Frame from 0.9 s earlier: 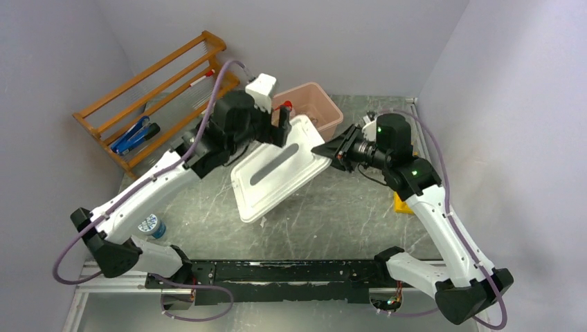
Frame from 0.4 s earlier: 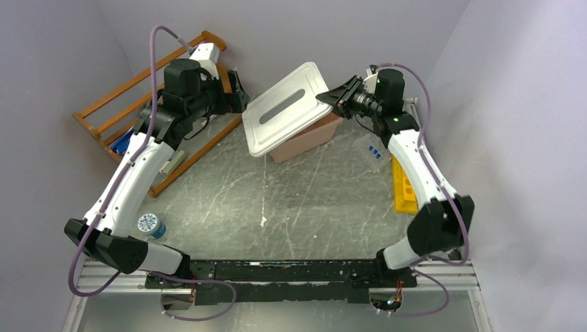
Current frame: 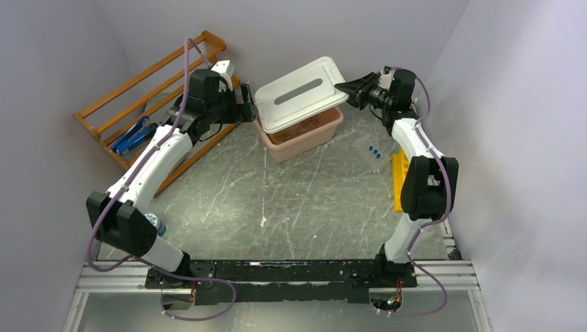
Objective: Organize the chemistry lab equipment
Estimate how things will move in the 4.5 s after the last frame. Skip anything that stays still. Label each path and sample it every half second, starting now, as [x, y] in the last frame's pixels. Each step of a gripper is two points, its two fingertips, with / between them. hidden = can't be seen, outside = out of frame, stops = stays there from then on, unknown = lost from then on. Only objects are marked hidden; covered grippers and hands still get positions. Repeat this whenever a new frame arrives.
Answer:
white plastic lid with grey stripe: [301, 94] [298, 106] [298, 110] stops
robot's left gripper: [232, 113]/[257, 111] [240, 125]/[261, 121] [247, 127]/[265, 123] [249, 127]/[268, 123] [253, 127]/[271, 126] [255, 127]/[272, 125] [252, 127]/[265, 125] [239, 113]/[262, 112] [208, 131]/[233, 131] [148, 157]/[182, 158]
robot's right gripper: [335, 87]/[335, 90] [330, 98]/[330, 101] [333, 97]/[335, 107] [346, 98]/[356, 109] [329, 104]/[345, 109] [339, 111]/[348, 114] [339, 111]/[347, 114] [339, 101]/[362, 108] [357, 137]/[386, 145] [389, 145]/[421, 153]

